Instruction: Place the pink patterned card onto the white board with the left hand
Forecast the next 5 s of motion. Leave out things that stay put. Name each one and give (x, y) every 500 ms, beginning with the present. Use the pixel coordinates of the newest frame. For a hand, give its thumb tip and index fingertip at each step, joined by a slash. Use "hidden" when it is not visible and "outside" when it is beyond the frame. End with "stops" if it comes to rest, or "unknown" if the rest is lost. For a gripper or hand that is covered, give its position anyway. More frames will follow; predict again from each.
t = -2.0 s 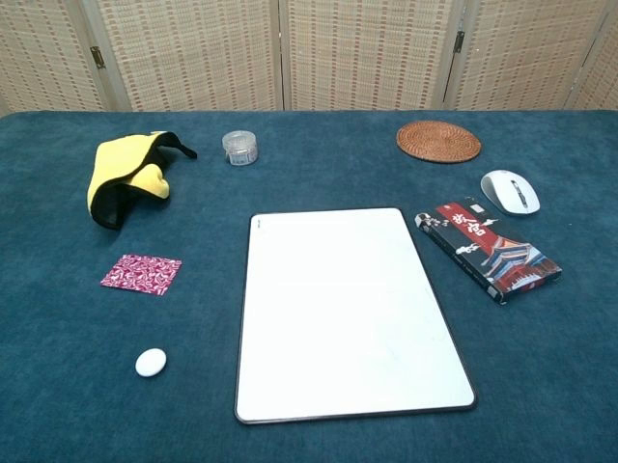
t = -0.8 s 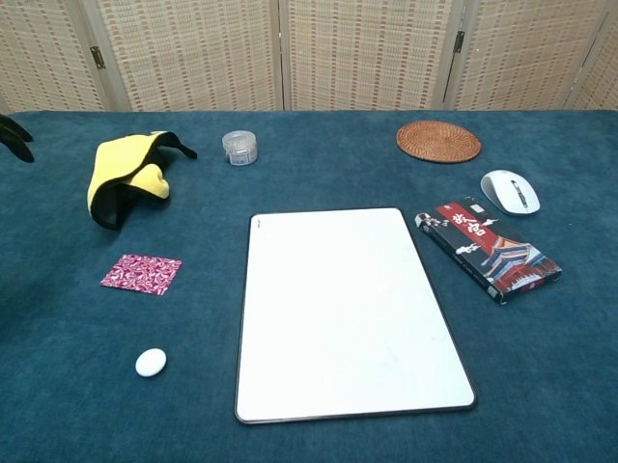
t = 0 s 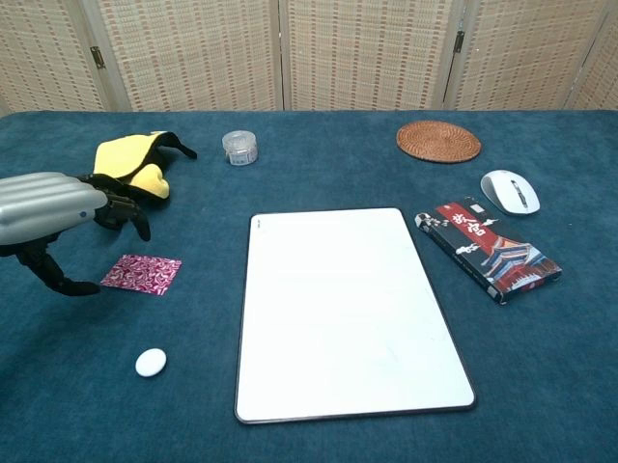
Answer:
pink patterned card: (142, 274) (142, 274) (142, 274) (142, 274) (142, 274) (144, 274) (167, 264) (229, 267) (286, 287) (300, 302) (299, 302)
silver and black robot hand: (98, 288)/(147, 238) (107, 291)/(153, 244) (110, 293)/(152, 248) (112, 289)/(151, 249) (117, 290)/(154, 251) (122, 290)/(156, 255) (141, 281)/(178, 243) (200, 281)/(241, 244) (255, 296)/(306, 253) (239, 300)/(294, 252) (185, 310)/(231, 270)

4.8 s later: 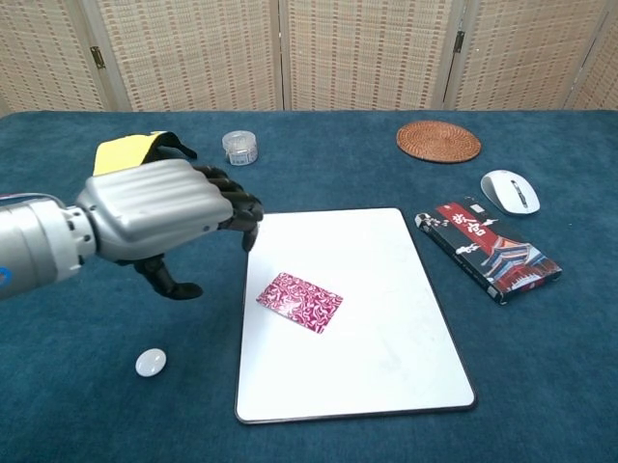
white round magnet: (151, 363) (151, 363) (151, 363) (151, 363) (151, 363) (150, 364) (152, 359) (219, 314) (279, 287) (309, 290) (307, 294)
silver and black robot hand: (200, 290)/(246, 249) (163, 340)/(209, 302) (132, 380)/(177, 346) (132, 377)/(173, 349) (137, 376)/(169, 352) (138, 377)/(165, 355) (142, 372)/(166, 350) (209, 328)/(234, 306) (270, 301)/(294, 279) (299, 302)/(322, 283) (282, 282)/(323, 244)

